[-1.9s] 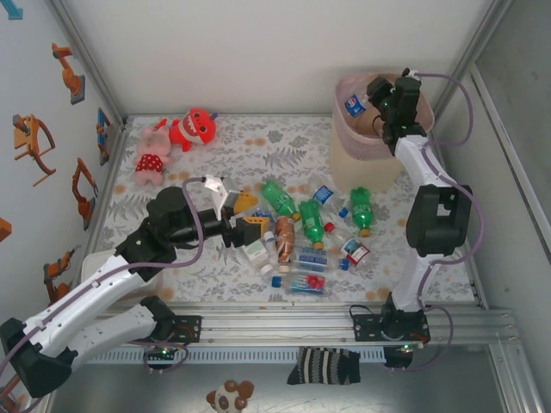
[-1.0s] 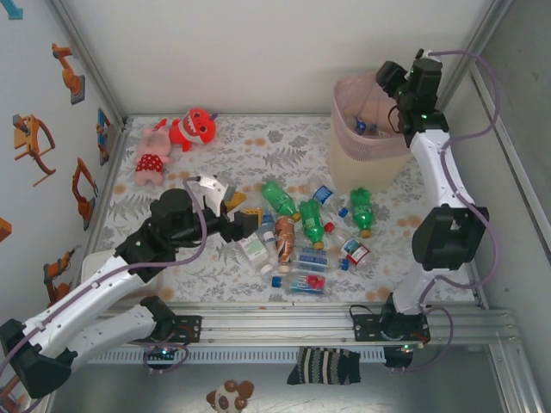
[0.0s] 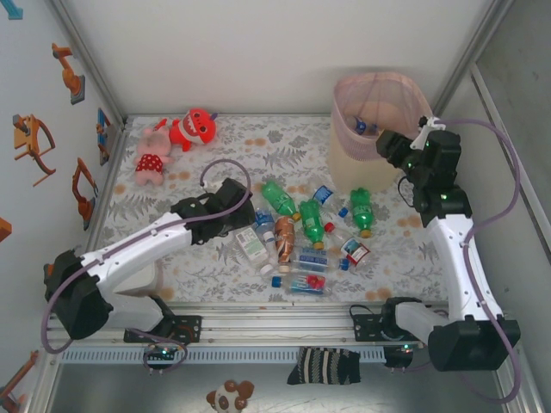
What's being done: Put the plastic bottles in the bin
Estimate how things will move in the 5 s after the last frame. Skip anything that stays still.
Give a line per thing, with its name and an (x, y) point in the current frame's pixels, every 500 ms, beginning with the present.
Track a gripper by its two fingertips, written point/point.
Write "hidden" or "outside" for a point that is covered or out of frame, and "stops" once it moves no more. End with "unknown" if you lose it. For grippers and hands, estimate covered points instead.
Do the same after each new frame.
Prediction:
clear square bottle with white and green label: (253, 249) (253, 249) (253, 249) (249, 251) (245, 253) (241, 231) (251, 202) (278, 183) (287, 186) (287, 182) (283, 177)
robot's left gripper: (220, 217)/(246, 211) (237, 241)/(262, 234) (243, 252)/(268, 244) (239, 262)/(261, 255) (237, 261)/(257, 256) (230, 235)/(250, 230) (242, 198)/(260, 204) (277, 186)/(286, 207) (287, 187)/(292, 211) stops
robot's right gripper: (384, 134)/(401, 142) (380, 148)/(398, 155) (382, 153)/(400, 159) (385, 155)/(403, 161) (385, 157)/(403, 164) (383, 158)/(399, 165) (370, 151)/(383, 153) (337, 153)/(340, 141) (305, 198)/(304, 166) (291, 207)/(288, 178) (287, 200)/(284, 177)

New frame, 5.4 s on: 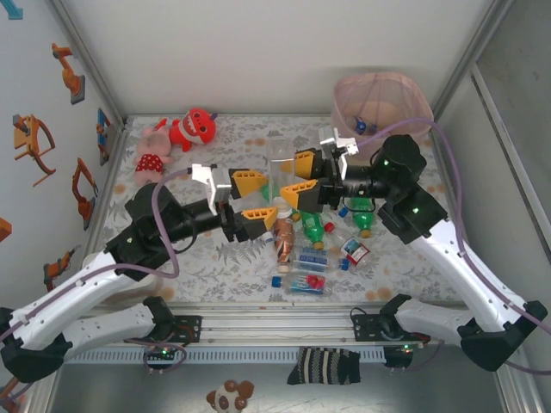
clear square bottle with white and green label: (281, 173) (339, 107) (371, 92) (372, 107) (368, 113) (373, 122) (378, 129) (381, 134) stops
robot's left gripper: (266, 180)/(276, 211) (229, 192)/(243, 222) (228, 196)/(242, 225) (229, 198)/(242, 226) (229, 199)/(243, 226) (230, 197)/(244, 223) (239, 188)/(259, 205) (231, 197)/(253, 199) (232, 203)/(256, 198) (241, 209)/(264, 202) (246, 208)/(266, 200)
robot's right gripper: (282, 190)/(282, 169) (321, 97)/(337, 94) (380, 77)/(391, 93) (379, 97)/(381, 117) (364, 104)/(365, 123) (375, 93)/(374, 120) (385, 84)/(389, 111) (400, 96)/(410, 119) (396, 128)/(408, 149) (402, 134)/(413, 154) (402, 137)/(413, 157)

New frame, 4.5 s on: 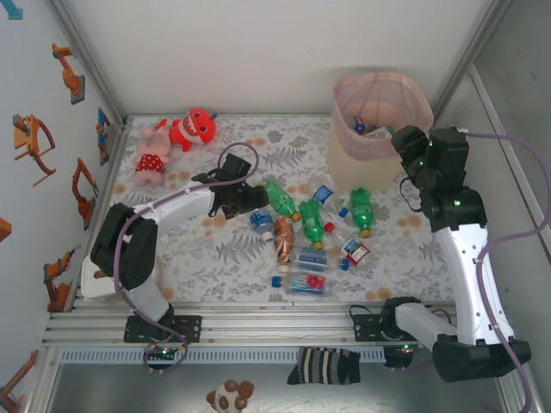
clear bottle with blue label and white cap: (261, 219) (261, 219) (261, 219) (257, 219) (249, 200) (242, 189) (240, 190) (239, 192) (239, 193) (254, 175) (284, 155)
robot's left gripper: (242, 209)/(264, 202) (246, 207)/(266, 200) (249, 209)/(266, 201) (247, 208)/(260, 201) (242, 181)/(256, 179) (240, 165)/(250, 174) (243, 167)/(249, 182) (245, 171)/(248, 189) (245, 171)/(248, 190) (237, 165)/(244, 190) (220, 166)/(232, 192)
robot's right gripper: (402, 134)/(413, 155) (402, 137)/(413, 157) (402, 138)/(413, 158) (401, 140)/(412, 160) (382, 130)/(394, 144) (340, 129)/(351, 127) (269, 180)/(278, 159) (241, 203)/(245, 175) (235, 206)/(238, 182) (238, 197)/(242, 177) (295, 138)/(308, 129)

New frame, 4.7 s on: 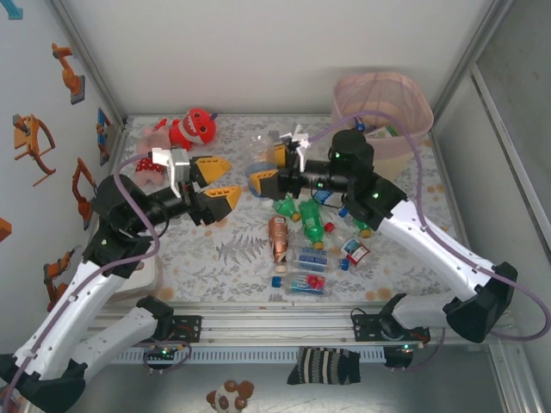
clear bottle with blue label and white cap: (262, 167) (299, 147) (336, 126) (365, 113) (365, 123) hidden hidden hidden (370, 136) stops
robot's left gripper: (229, 165)/(239, 190) (220, 168)/(232, 193) (217, 171)/(230, 195) (217, 173)/(231, 194) (221, 174)/(235, 192) (224, 173)/(238, 190) (231, 173)/(246, 185) (253, 191)/(268, 197) (265, 218)/(283, 221) (268, 230)/(290, 232) (268, 238)/(289, 240)
robot's right gripper: (251, 178)/(259, 160) (322, 115)/(337, 110) (360, 87)/(379, 84) (350, 114)/(366, 111) (345, 134)/(359, 132) (344, 134)/(364, 132) (357, 120)/(380, 115) (366, 137)/(390, 134) (368, 181)/(390, 179) (370, 195)/(393, 193) (372, 200)/(395, 198)

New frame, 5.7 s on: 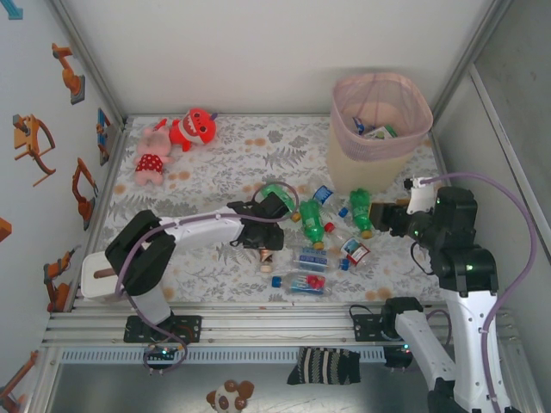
brown coffee bottle: (267, 239) (269, 225) (280, 213) (290, 213) (291, 213) (292, 213) (294, 213) (307, 196) (337, 154) (382, 103) (386, 112)
robot's left gripper: (260, 241)/(277, 243) (261, 221)/(277, 224) (279, 209)/(290, 218) (292, 210)/(297, 224) (293, 211)/(296, 226) (296, 211)/(299, 226) (296, 211)/(300, 226) (296, 208)/(300, 227) (282, 200)/(289, 221) (278, 200)/(288, 219) (278, 198)/(288, 217)
robot's right gripper: (372, 204)/(395, 202) (369, 198)/(390, 197) (357, 184)/(374, 182) (307, 193)/(318, 180) (294, 195)/(303, 177) (288, 202)/(294, 184) (286, 211)/(291, 192) (288, 207)/(293, 192) (321, 151)/(337, 142) (381, 80)/(400, 79) (380, 98)/(397, 98)

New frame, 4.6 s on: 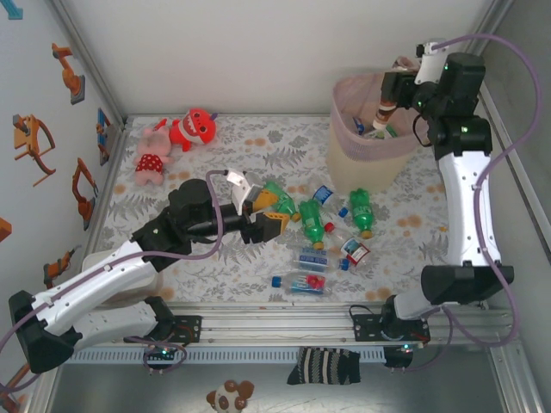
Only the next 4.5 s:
brown coffee bottle: (392, 92) (384, 117) (380, 123) hidden hidden hidden hidden hidden hidden hidden
green bottle with yellow cap: (282, 199) (282, 199) (282, 199) (282, 199) (281, 199) (281, 199) (281, 199) (280, 197) (277, 190) (274, 183)
robot's left gripper: (278, 199)/(287, 219) (278, 199)/(288, 217) (275, 201)/(286, 219) (276, 202)/(286, 220) (277, 196)/(292, 208) (264, 191)/(286, 189) (263, 197)/(283, 184) (275, 206)/(288, 190) (275, 207)/(286, 192) (266, 192)/(280, 182)
robot's right gripper: (387, 76)/(406, 76) (377, 105)/(394, 105) (369, 120)/(390, 121) (377, 109)/(401, 108) (385, 121)/(411, 121) (385, 157)/(410, 157) (386, 172)/(412, 172) (387, 176)/(413, 176) (387, 177)/(414, 178) (382, 174)/(407, 173)

